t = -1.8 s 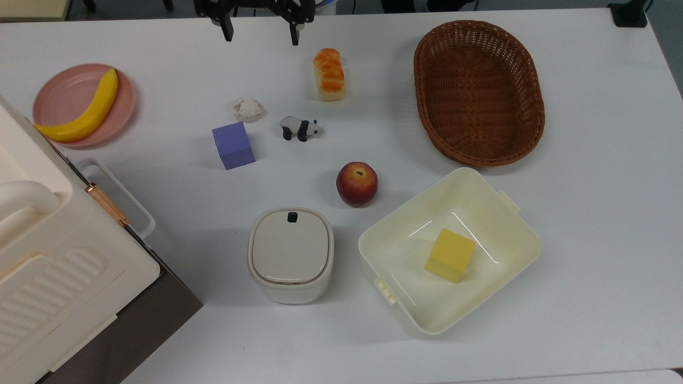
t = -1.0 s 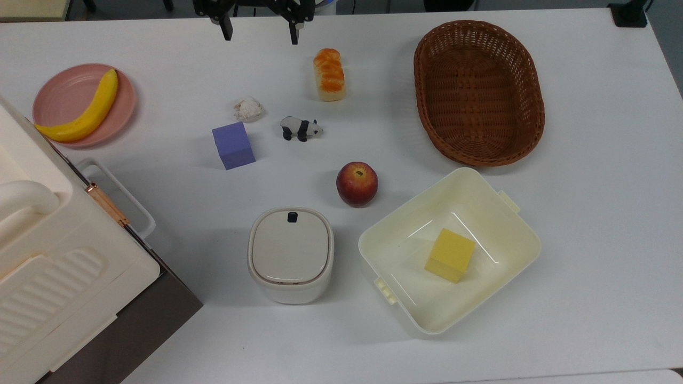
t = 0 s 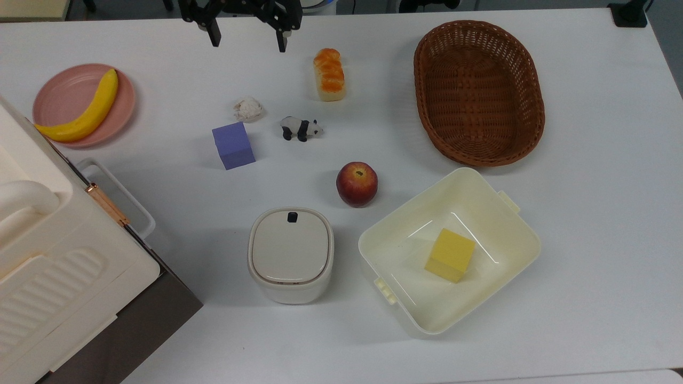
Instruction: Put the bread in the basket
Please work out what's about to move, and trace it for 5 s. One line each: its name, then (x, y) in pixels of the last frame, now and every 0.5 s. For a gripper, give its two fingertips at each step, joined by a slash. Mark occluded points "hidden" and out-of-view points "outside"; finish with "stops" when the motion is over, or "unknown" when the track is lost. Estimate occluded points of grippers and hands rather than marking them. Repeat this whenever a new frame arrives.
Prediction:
gripper: (220, 44)/(280, 48) (228, 34)/(287, 39) (251, 21)/(309, 22) outside/(319, 1) outside (305, 6)/outside (301, 9)/(350, 3) (300, 12)/(349, 10) (315, 20)/(362, 16) (315, 39)/(360, 35) (307, 50)/(351, 48)

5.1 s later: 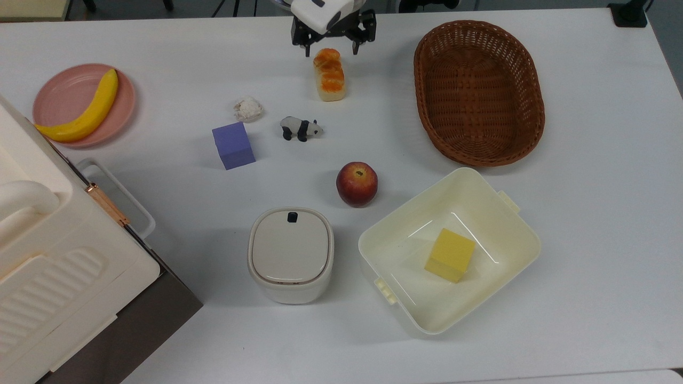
golden bread roll: (330, 75) (330, 75) (330, 75) (330, 75) (329, 84) (345, 74) (412, 58) (446, 54) (477, 49) (482, 86) (492, 87)
gripper: (309, 53)/(353, 51) (313, 64)/(355, 61) (314, 79)/(354, 76) (310, 82)/(345, 80) (325, 87)/(332, 87) (345, 79)/(353, 78) (415, 61)/(421, 59) (445, 59)/(451, 57) (475, 51)/(487, 46) (464, 51)/(505, 37) (399, 52)/(451, 46)

